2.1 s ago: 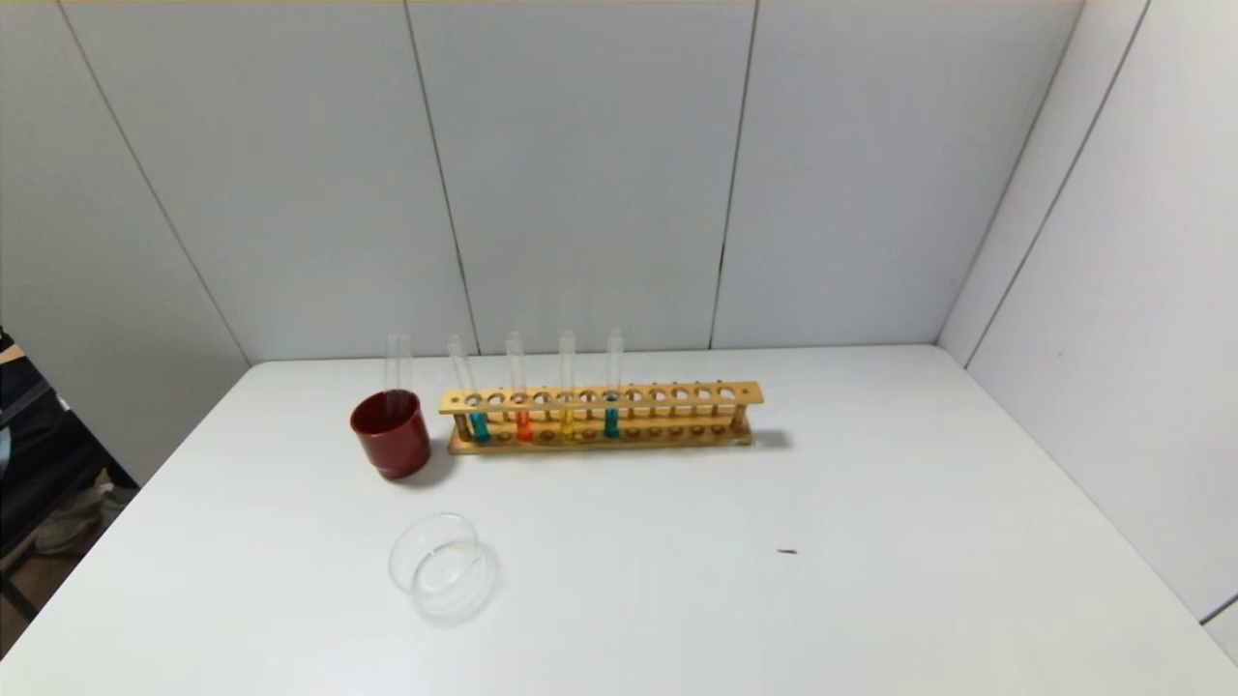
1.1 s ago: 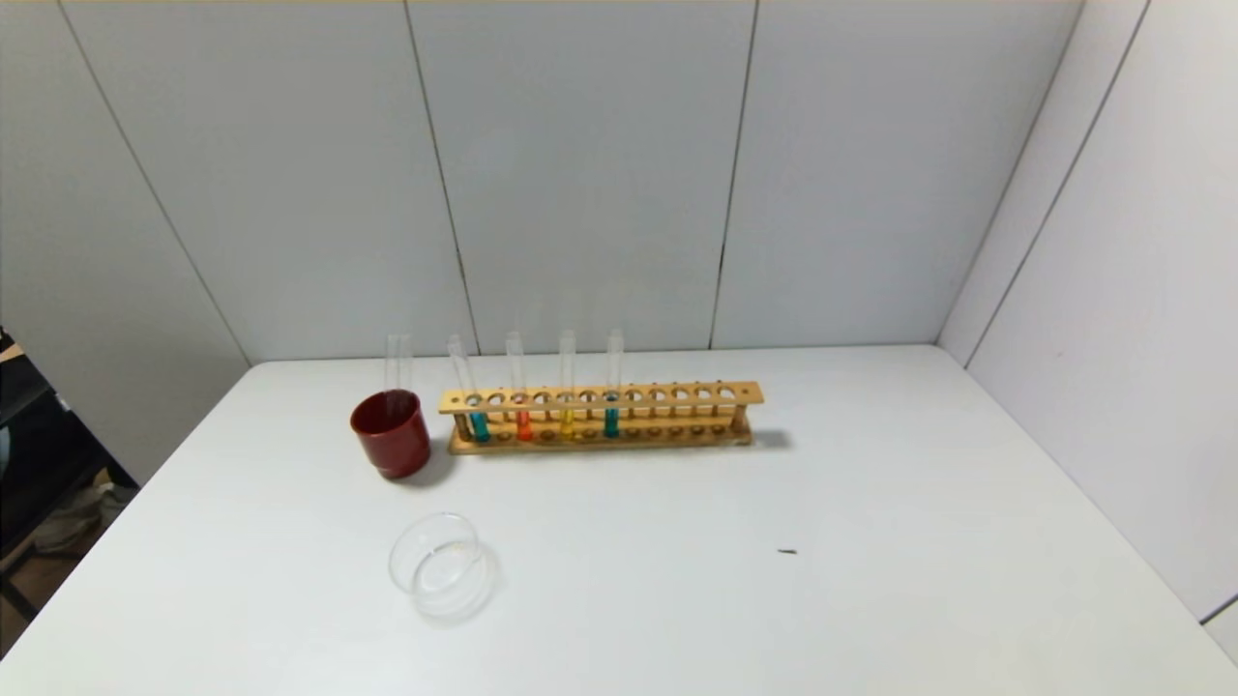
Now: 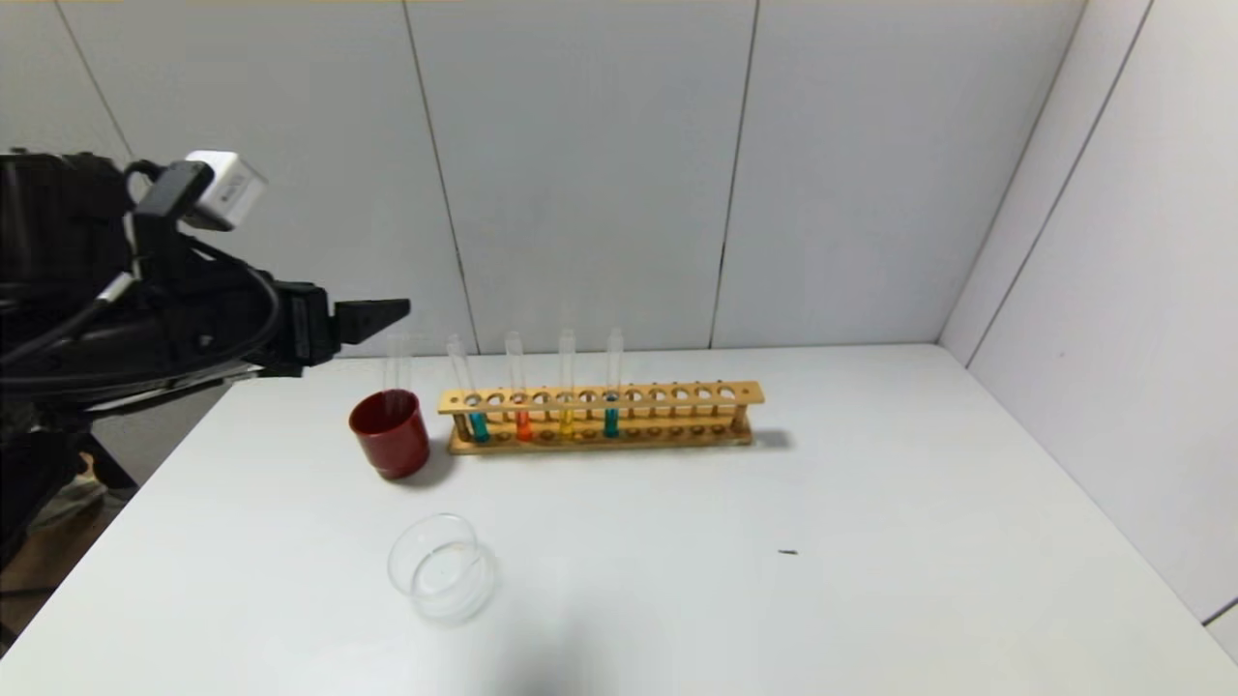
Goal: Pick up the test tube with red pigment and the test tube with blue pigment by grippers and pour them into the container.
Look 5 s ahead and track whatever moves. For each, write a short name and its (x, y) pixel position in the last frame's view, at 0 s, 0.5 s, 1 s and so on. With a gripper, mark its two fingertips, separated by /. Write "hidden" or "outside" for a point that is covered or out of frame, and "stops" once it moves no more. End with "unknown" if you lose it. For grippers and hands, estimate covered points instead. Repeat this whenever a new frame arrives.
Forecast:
test tube with blue pigment: (468, 389) (468, 389) (468, 389) (468, 389) (469, 383) (456, 342) (418, 282) (316, 329) (293, 349) (307, 359) (345, 395)
robot's left gripper: (312, 284)/(401, 297) (397, 326)/(472, 338) (418, 343)/(488, 354) (446, 347)/(493, 355) (470, 351)/(481, 353) (455, 306)/(466, 308) (405, 230)/(418, 232) (318, 285)/(328, 295) (299, 305)/(306, 320) (330, 331)/(335, 348) (368, 369)/(371, 387)

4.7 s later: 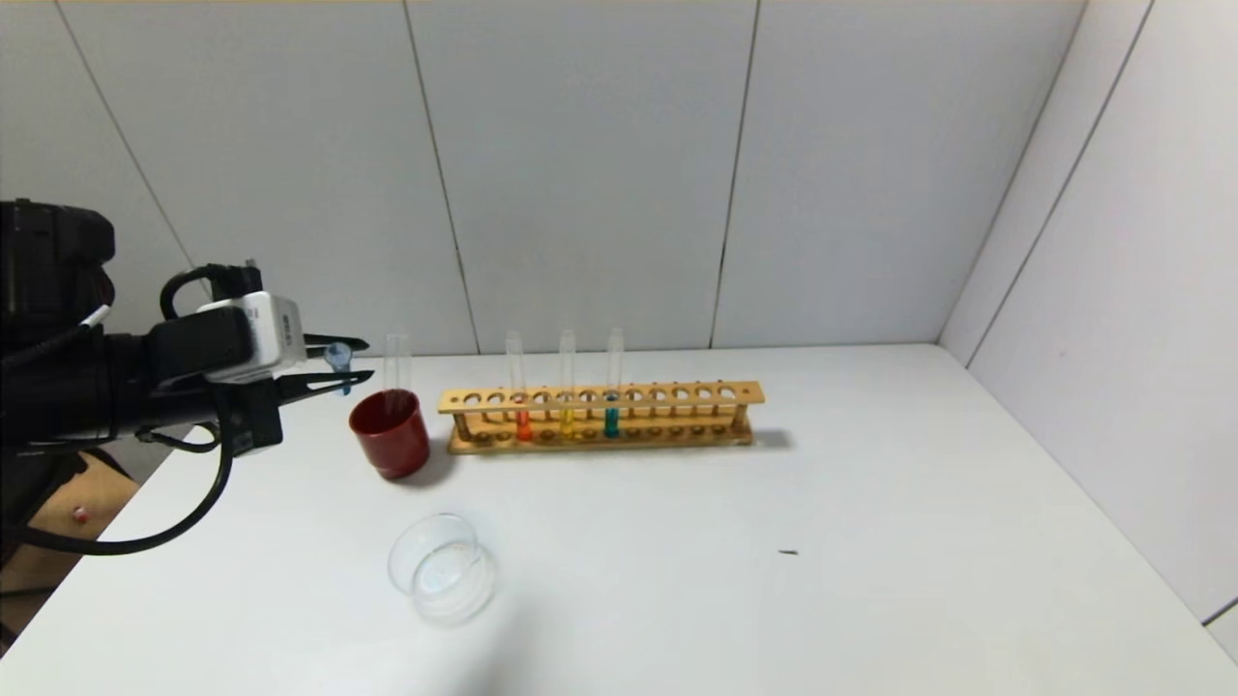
test tube with blue pigment: (340, 365) (350, 422) (347, 450) (355, 461) (366, 451) (368, 448) (369, 453) (381, 458) (385, 457) (384, 453) (389, 448)
robot's left gripper: (359, 345)/(363, 363) (370, 400)/(372, 417) (366, 443)/(366, 460) (375, 463)/(372, 479) (381, 458)/(376, 472) (392, 457)/(385, 470) (394, 465)/(387, 478) (404, 473)/(396, 485) stops

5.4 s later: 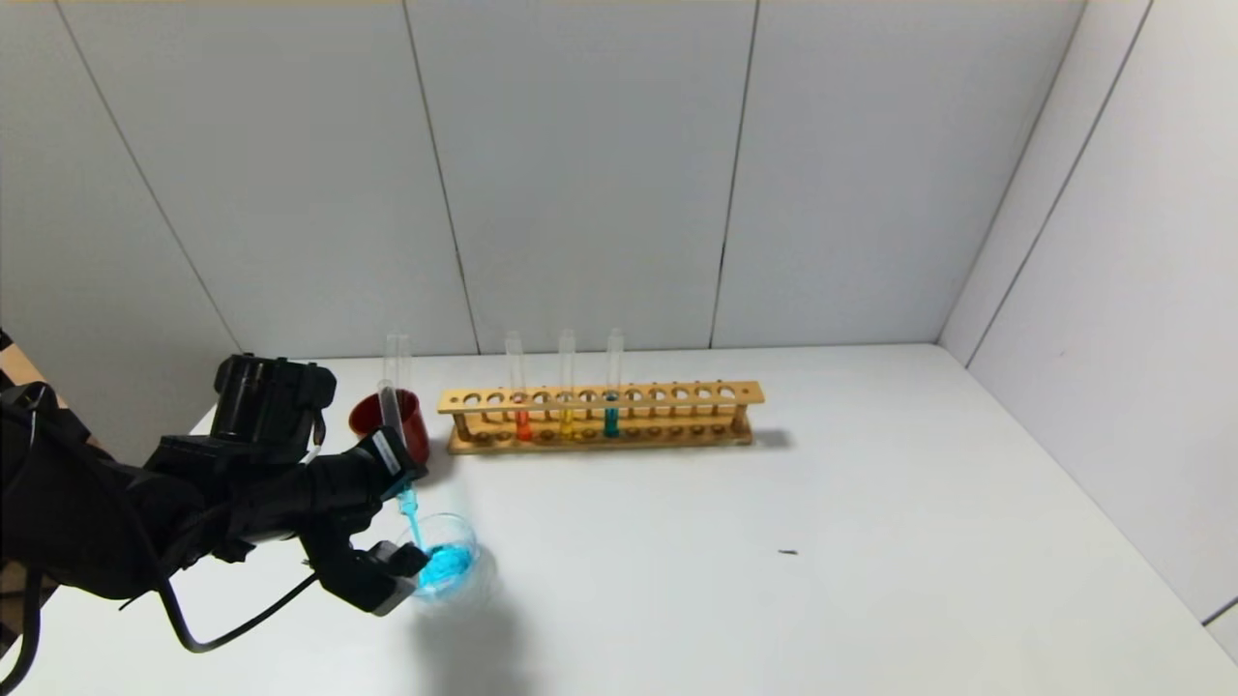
test tube with blue pigment: (397, 447) (396, 440) (391, 423) (387, 421) (384, 418) (369, 400) (349, 355) (343, 327) (360, 352) (368, 381) (380, 395)
robot's left gripper: (419, 468)/(409, 478) (418, 465)/(407, 474) (414, 446)/(403, 455) (409, 444)/(398, 452) (407, 444)/(395, 452) (385, 409)/(380, 423) (329, 274)/(343, 286) (324, 274)/(340, 276) (350, 301)/(364, 302) (353, 338)/(366, 338) (354, 355)/(379, 357)

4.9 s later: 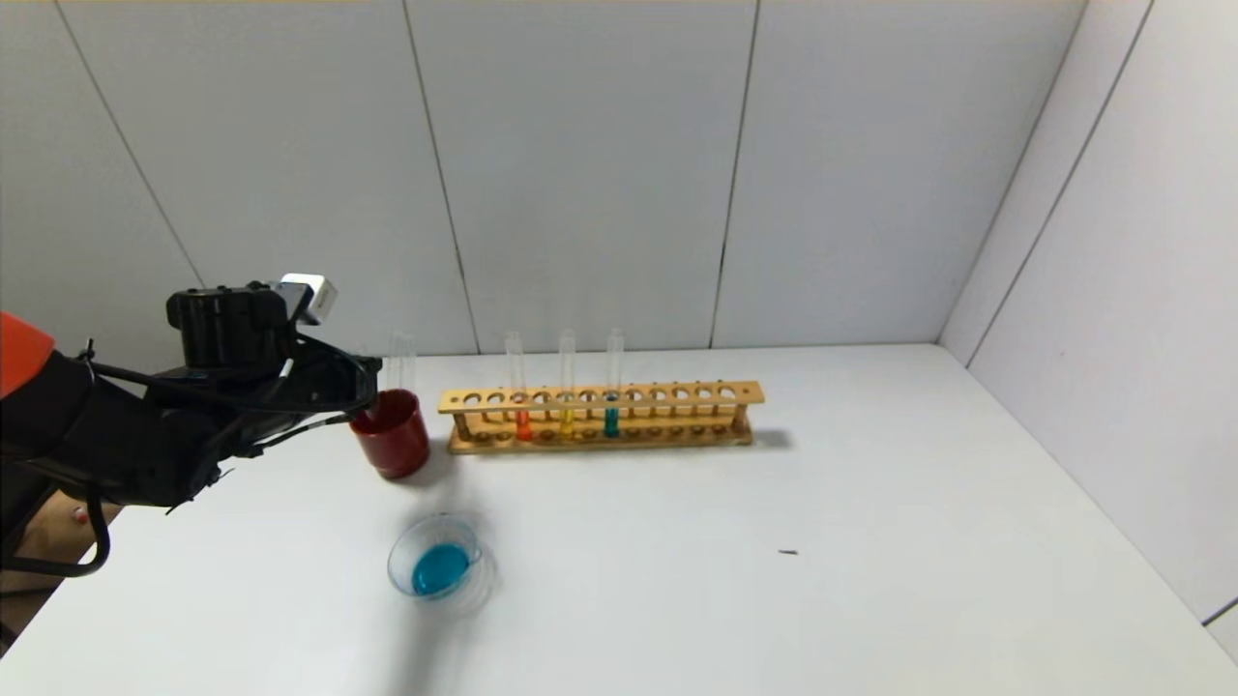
test tube with red pigment: (518, 387) (518, 387) (518, 387) (518, 387) (518, 387) (518, 387) (518, 387) (512, 365) (501, 330) (451, 286) (365, 346)
robot's left gripper: (359, 355)/(375, 356) (335, 354)/(399, 358) (337, 315)/(421, 336) (414, 310)/(500, 346) (449, 334)/(529, 366) (470, 335)/(543, 359) (486, 339)/(542, 356) (512, 346)/(523, 350) (509, 301)/(520, 305) (464, 222)/(478, 227) (378, 279)/(393, 290)

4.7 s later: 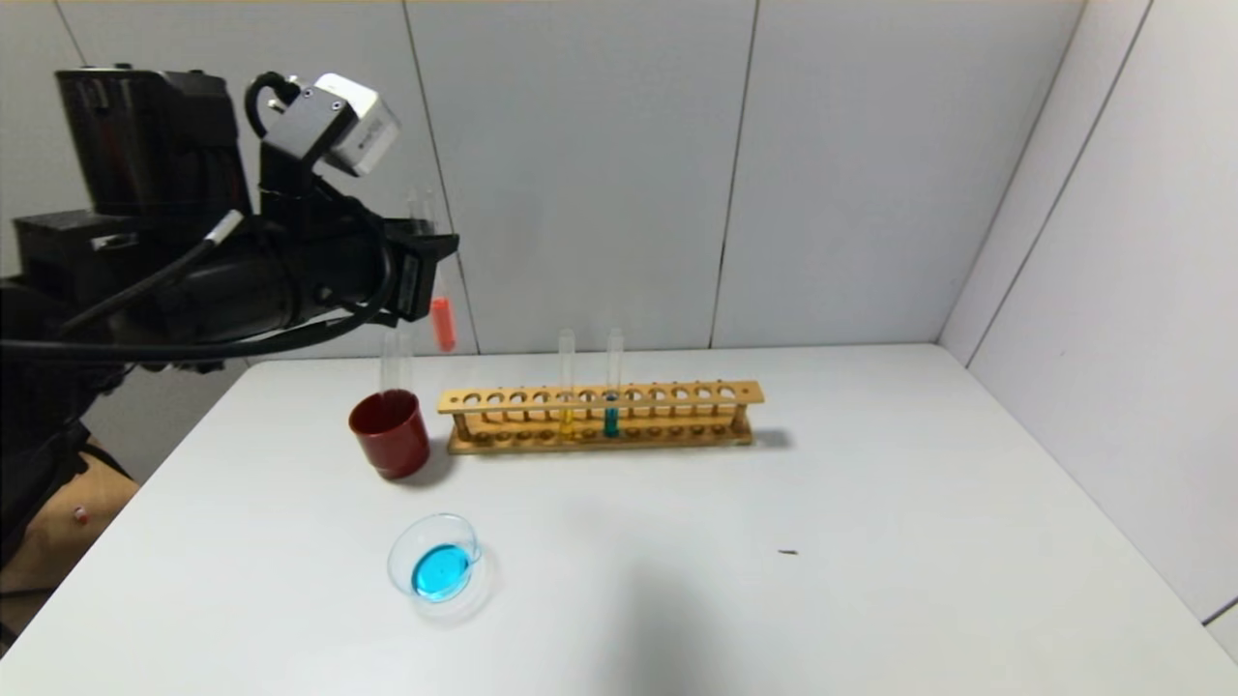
test tube with red pigment: (433, 271) (332, 383) (310, 436) (299, 463) (310, 449) (324, 439) (341, 440) (368, 424) (378, 420) (387, 416) (395, 412)
robot's left gripper: (439, 220)/(454, 227) (346, 338)/(361, 352) (333, 407)/(342, 427) (313, 438)/(317, 457) (327, 399)/(331, 416) (346, 432)/(347, 448) (359, 433)/(358, 449) (391, 428)/(389, 443) (400, 428)/(398, 441) (410, 431)/(406, 444) (418, 423)/(415, 435)

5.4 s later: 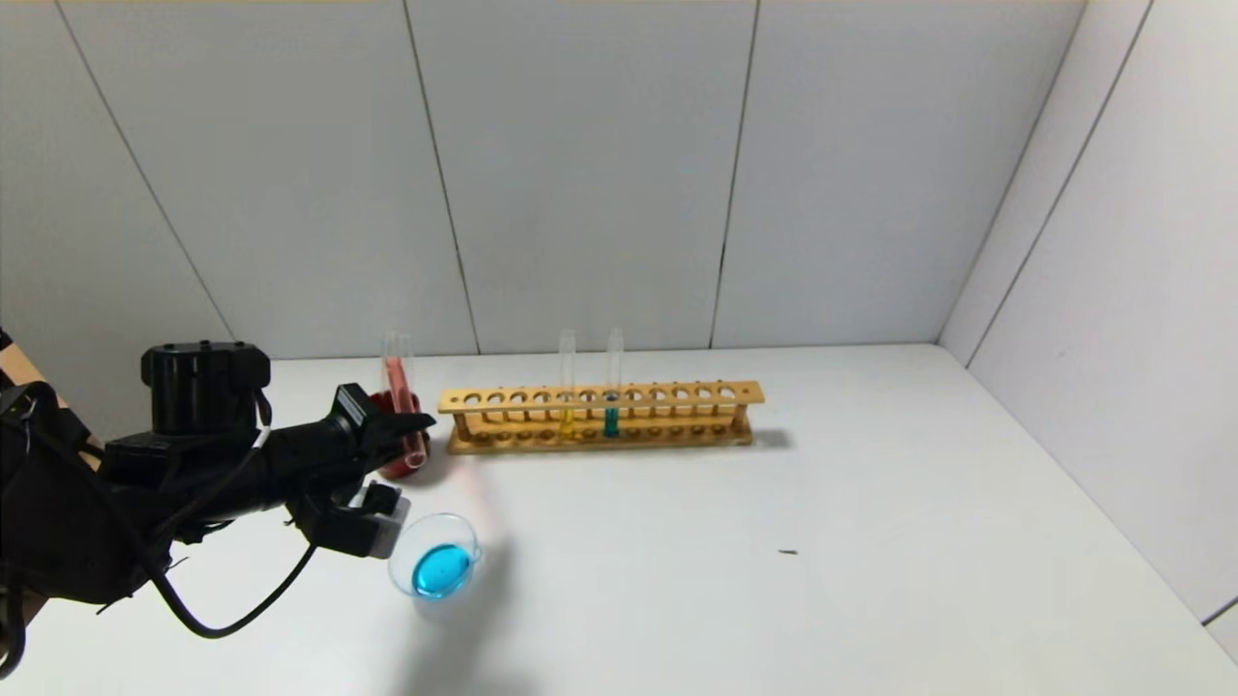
robot's left gripper: (427, 421)/(423, 433) (430, 413)/(426, 425) (430, 415)/(425, 426) (428, 421)/(423, 432) (427, 424)/(422, 434) (426, 428)/(420, 438) (422, 433)/(416, 442) (416, 435)/(409, 444) stops

